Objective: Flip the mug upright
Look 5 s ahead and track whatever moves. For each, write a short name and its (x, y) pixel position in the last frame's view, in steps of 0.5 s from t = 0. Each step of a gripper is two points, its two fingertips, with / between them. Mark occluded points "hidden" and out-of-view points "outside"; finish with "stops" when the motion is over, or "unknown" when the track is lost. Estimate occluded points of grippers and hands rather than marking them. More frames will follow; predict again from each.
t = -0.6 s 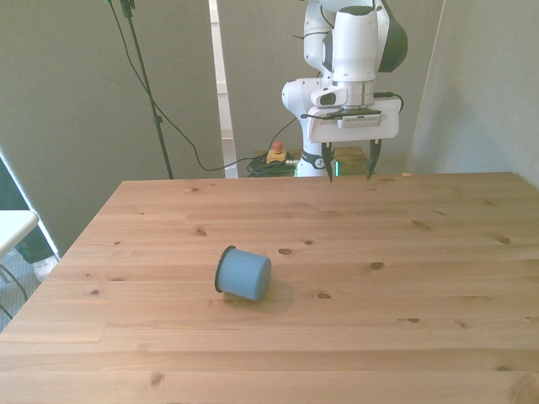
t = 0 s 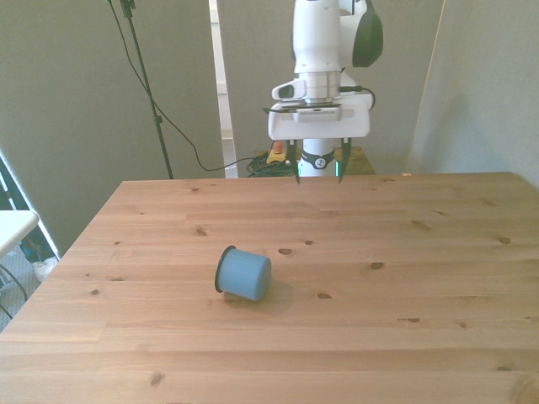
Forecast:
blue enamel mug: (243, 274) (243, 274) (243, 274) (245, 274) (248, 274) (248, 274) (248, 274) (252, 275) (251, 272) (246, 267) (240, 262)
gripper: (297, 181)/(334, 181) (241, 199)/(280, 204) (201, 223)/(238, 225) (202, 246)/(238, 244) (235, 262)/(271, 253) (240, 276)/(272, 262) (238, 268)/(268, 250) (239, 263)/(267, 243) (251, 267)/(264, 256) (258, 264)/(263, 260) (256, 257)/(256, 257)

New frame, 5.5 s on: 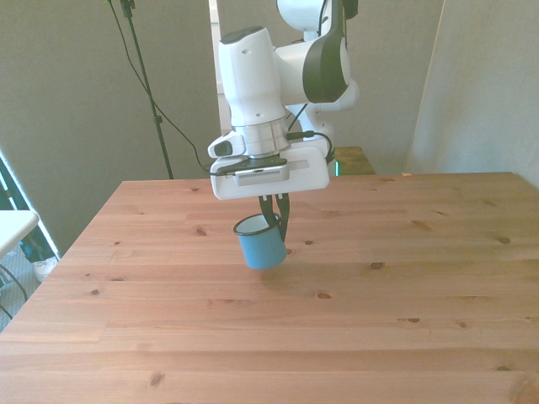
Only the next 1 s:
blue enamel mug: (260, 242) (270, 240) (272, 241)
gripper: (279, 237)/(279, 237) (289, 239)/(289, 239) (290, 239)/(290, 239)

